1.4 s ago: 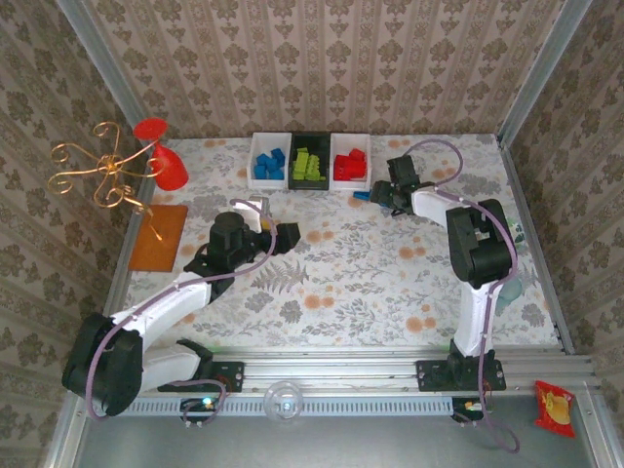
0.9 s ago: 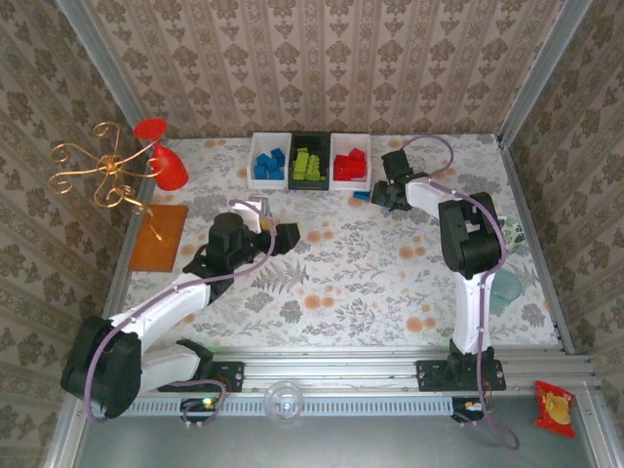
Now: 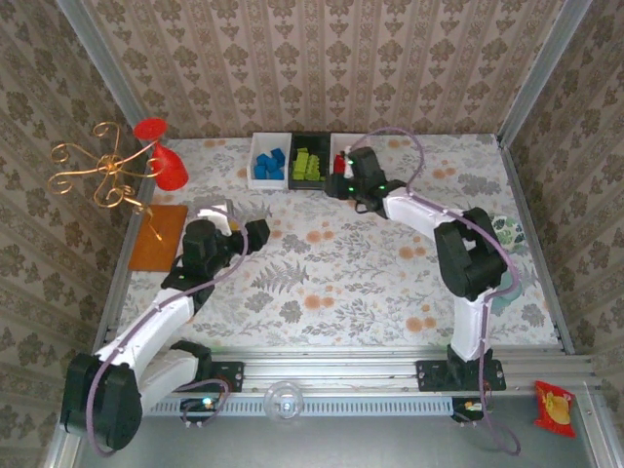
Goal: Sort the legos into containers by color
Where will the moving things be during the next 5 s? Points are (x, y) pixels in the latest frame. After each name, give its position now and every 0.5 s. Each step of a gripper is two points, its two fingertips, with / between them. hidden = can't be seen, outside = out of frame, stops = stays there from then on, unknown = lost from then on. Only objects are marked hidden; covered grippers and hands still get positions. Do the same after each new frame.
robot's left gripper: (239, 223)/(265, 221) (234, 226)/(260, 223) (235, 225)/(260, 223) (236, 227)/(261, 224) (252, 225)/(276, 224) (264, 221)/(287, 221) (261, 219)/(285, 219) stops
robot's right gripper: (331, 183)/(344, 183) (279, 162)/(291, 161) (268, 144)/(281, 143) (271, 142)/(290, 143) (315, 168)/(340, 166) (351, 204)/(378, 202) (354, 196)/(380, 196) (354, 189)/(378, 190) (359, 192)/(378, 193) (360, 192)/(375, 192) (367, 205)/(382, 206)

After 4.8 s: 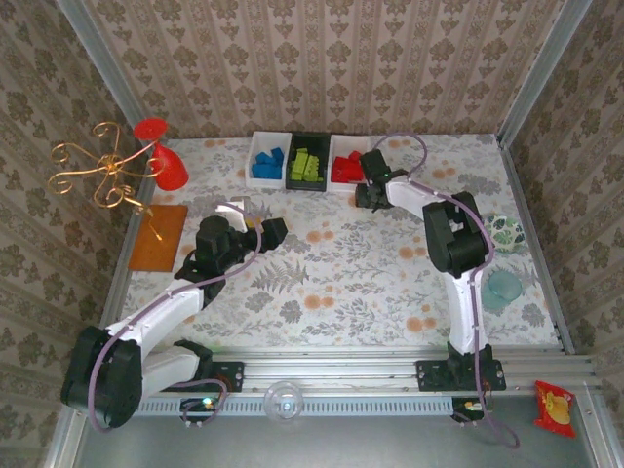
robot's left gripper: (260, 219)/(284, 219) (254, 217)/(278, 216) (239, 220)/(264, 217) (236, 223)/(260, 219) (235, 224)/(260, 221) (236, 225)/(261, 221) (237, 219)/(263, 213) (181, 217)/(216, 207) (177, 228)/(213, 223) (187, 227)/(221, 226) (187, 220)/(221, 219)
robot's right gripper: (364, 199)/(379, 199) (361, 196)/(376, 197) (294, 173)/(308, 171) (269, 155)/(282, 154) (266, 145)/(285, 145) (270, 142)/(291, 142) (336, 181)/(364, 178) (411, 210)/(449, 210) (429, 226)/(466, 228) (421, 216)/(457, 216) (418, 217)/(452, 217)

